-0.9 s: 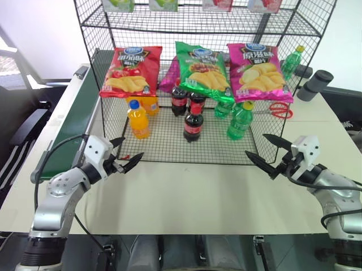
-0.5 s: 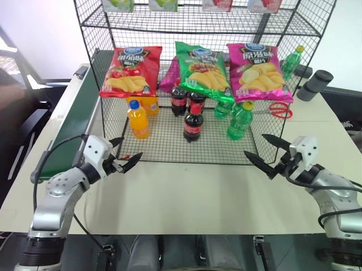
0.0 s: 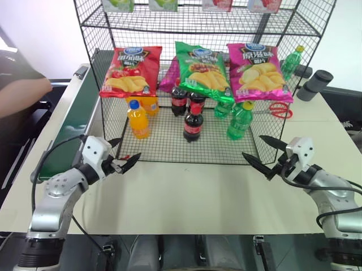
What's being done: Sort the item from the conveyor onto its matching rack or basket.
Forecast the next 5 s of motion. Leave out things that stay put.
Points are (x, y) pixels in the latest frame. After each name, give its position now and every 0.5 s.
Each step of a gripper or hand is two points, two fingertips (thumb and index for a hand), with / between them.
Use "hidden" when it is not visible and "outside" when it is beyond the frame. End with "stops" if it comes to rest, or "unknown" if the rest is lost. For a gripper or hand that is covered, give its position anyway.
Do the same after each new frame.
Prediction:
cola bottle with red cap: (193, 124) (193, 124) (193, 124) (192, 123) (117, 115) (99, 89) (96, 59) (93, 50) (87, 59) (81, 69) (74, 82)
left gripper: (123, 138)/(141, 152) (119, 139)/(138, 152) (118, 138)/(138, 151) (118, 138)/(138, 151) (116, 137)/(137, 149) (89, 134)/(115, 141) (57, 131)/(88, 131) (42, 129)/(74, 127) (41, 130)/(72, 128) (48, 132)/(78, 130) (49, 134)/(80, 133)
right gripper: (242, 152)/(259, 135) (238, 150)/(255, 133) (236, 150)/(252, 133) (234, 147)/(251, 132) (233, 147)/(251, 131) (229, 145)/(246, 129) (223, 143)/(239, 126) (212, 144)/(228, 126) (198, 146)/(213, 128) (194, 147)/(209, 129) (186, 152)/(199, 132)
human hand: outside outside (189, 113)/(196, 120) (196, 104)/(203, 107) (90, 89)/(109, 79) (73, 64)/(91, 55) (77, 37)/(92, 33) (81, 29)/(94, 24) outside outside outside

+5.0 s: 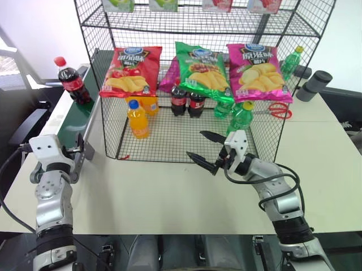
cola bottle with red cap: (74, 82) (66, 99) (58, 116) (52, 129) (43, 118) (123, 137) (170, 145) (180, 146) (184, 136) (186, 127) (188, 121)
left gripper: (49, 134)/(80, 133) (48, 134)/(78, 133) (47, 134)/(77, 133) (45, 134)/(72, 132) (40, 122)/(68, 117) (116, 138)/(142, 148) (166, 147)/(180, 166) (176, 148)/(188, 168) (164, 145)/(176, 166) (137, 139)/(155, 156) (129, 136)/(149, 151)
right gripper: (186, 152)/(199, 132) (183, 154)/(196, 133) (179, 157)/(192, 135) (177, 158)/(190, 136) (179, 156)/(192, 135) (177, 156)/(189, 134) (174, 159)/(185, 136) (174, 158)/(182, 141) (176, 145)/(189, 129) (181, 139)/(192, 124) (181, 133)/(196, 119)

